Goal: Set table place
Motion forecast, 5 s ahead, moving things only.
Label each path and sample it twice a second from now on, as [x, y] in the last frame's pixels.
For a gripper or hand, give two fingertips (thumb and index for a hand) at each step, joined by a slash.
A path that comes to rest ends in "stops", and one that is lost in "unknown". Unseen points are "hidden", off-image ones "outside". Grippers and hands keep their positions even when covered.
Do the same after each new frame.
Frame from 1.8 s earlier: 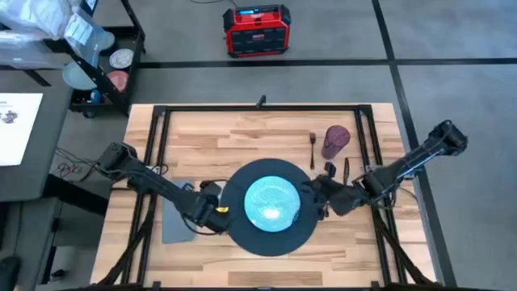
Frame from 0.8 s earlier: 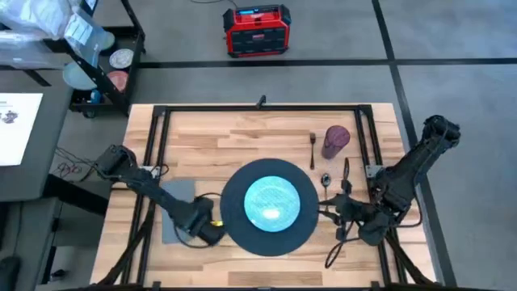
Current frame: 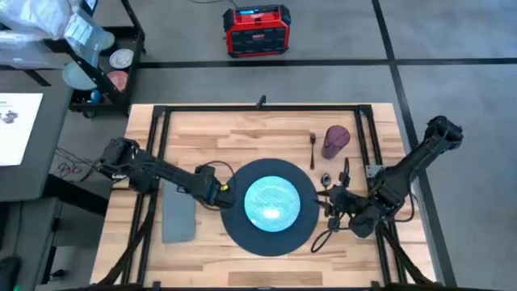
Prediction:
grey cloth napkin: [179, 210] [179, 210] [179, 210] [179, 210] [179, 210] [184, 208] [194, 204] [199, 200] stops
left gripper: [206, 203]/[210, 190] [190, 206]/[195, 192] [182, 206]/[187, 193] [178, 205]/[183, 193] [180, 203]/[183, 194] [185, 202]/[188, 195] [195, 199]/[198, 192] [201, 197]/[203, 190] [203, 202]/[205, 196] [204, 209]/[206, 202] [196, 208]/[199, 202]

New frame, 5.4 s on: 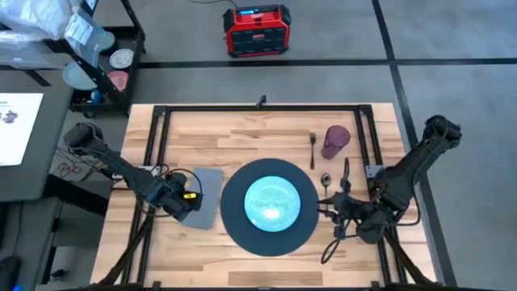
grey cloth napkin: [202, 198] [202, 198] [203, 197] [212, 194] [216, 192] [220, 190] [215, 192] [207, 185] [205, 177] stops
left gripper: [193, 207]/[195, 201] [193, 209]/[195, 203] [196, 208]/[199, 202] [212, 203]/[214, 197] [218, 201]/[220, 196] [224, 200]/[225, 194] [211, 207]/[212, 201] [205, 195]/[206, 190] [206, 180]/[207, 174] [210, 198]/[212, 193] [209, 211]/[211, 205]

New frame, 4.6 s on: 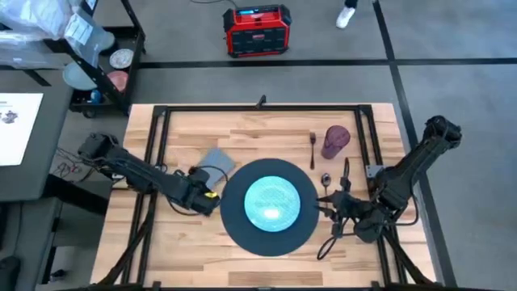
grey cloth napkin: [205, 175] [205, 175] [205, 175] [205, 175] [205, 175] [205, 175] [204, 174] [206, 175] [215, 186] [225, 199] [234, 208]
silver laptop: hidden hidden hidden hidden hidden [242, 2] [199, 2] [170, 2] hidden hidden hidden
left gripper: [211, 204]/[213, 198] [208, 213]/[211, 206] [206, 216]/[210, 208] [214, 203]/[218, 192] [212, 187]/[217, 171] [209, 186]/[213, 168] [209, 180]/[211, 172] [212, 177]/[213, 174] [220, 187]/[220, 184] [228, 199]/[229, 196] [238, 207]/[238, 204]
hand on the right: outside outside outside outside outside [260, 2]/[254, 10] [215, 0]/[209, 6] outside outside outside outside

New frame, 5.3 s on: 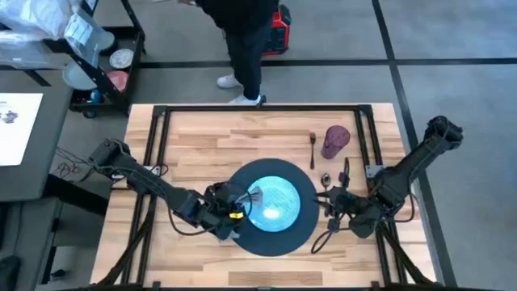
grey cloth napkin: [240, 213] [244, 212] [234, 202] [225, 195] [218, 190] [214, 188] stops
silver laptop: [163, 0] [176, 2] [205, 9] [225, 19] [213, 27] [189, 31] [169, 33] [154, 35] [163, 36] [180, 37] [225, 38]
left gripper: [244, 211]/[244, 208] [247, 207]/[247, 204] [238, 194]/[237, 191] [229, 185]/[227, 182] [218, 178]/[217, 175] [214, 175]/[211, 170] [216, 173]/[211, 167] [218, 174]/[211, 165] [223, 181]/[217, 172] [226, 185]/[221, 176] [226, 185]/[221, 176]
hand on the left: outside outside [182, 8]/[174, 25] [186, 15]/[177, 34] [172, 25]/[165, 47] [149, 30]/[144, 53] [127, 33]/[124, 56] [111, 37]/[109, 59] [119, 42]/[119, 65] [135, 48]/[138, 72] [180, 48]/[181, 74]
hand on the right: [184, 0]/[178, 2] [197, 0]/[189, 7] [241, 1]/[230, 20] [273, 5]/[258, 37] [262, 5]/[249, 46] [235, 5]/[227, 48] [212, 4]/[207, 49] [195, 4]/[192, 50] [204, 5]/[203, 49] [223, 5]/[223, 48] [273, 6]/[269, 49]

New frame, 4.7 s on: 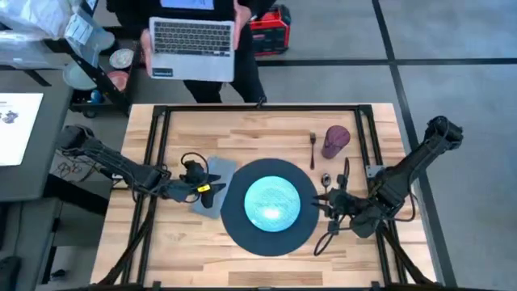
silver laptop: [192, 38] [247, 39] [264, 37] [262, 40] [290, 36] [363, 19] [467, 12] hidden hidden hidden hidden
left gripper: [226, 185]/[221, 176] [226, 185]/[221, 176] [226, 185]/[221, 176] [227, 186]/[222, 176] [227, 190]/[223, 179] [226, 199]/[224, 188] [220, 216]/[221, 205] [217, 227]/[218, 215] [214, 229]/[214, 217] [210, 224]/[209, 215] [212, 221]/[211, 217]
hand on the left: [147, 50]/[150, 75] [203, 47]/[202, 73] [220, 44]/[217, 68] [218, 50]/[218, 74] [251, 45]/[249, 70] [337, 26]/[327, 52] outside outside outside outside outside
hand on the right: [237, 5]/[236, 47] [297, 6]/[292, 50] [317, 8]/[308, 52] [312, 7]/[306, 51] [336, 5]/[333, 44] [405, 2]/[406, 27] [473, 18]/[476, 37] outside outside outside outside

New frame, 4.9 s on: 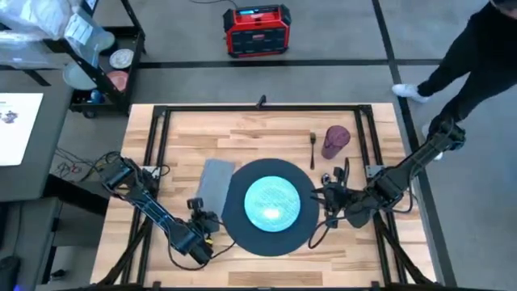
grey cloth napkin: [213, 190] [214, 195] [215, 200] [217, 205] stops
left gripper: [211, 220]/[210, 216] [215, 224]/[214, 220] [219, 227]/[218, 224] [224, 231]/[221, 228] [226, 230]/[221, 223] [228, 228]/[220, 218] [230, 226]/[221, 213] [233, 222]/[228, 210] [235, 218]/[235, 206] [238, 214]/[241, 203] [238, 214]/[241, 203]
right gripper: [310, 197]/[311, 191] [310, 197]/[311, 191] [310, 197]/[311, 191] [310, 197]/[311, 191] [310, 196]/[311, 190] [310, 195]/[310, 190] [309, 194]/[310, 188] [309, 189]/[307, 183] [308, 184]/[304, 178] [307, 180]/[302, 173] [303, 176]/[300, 168]

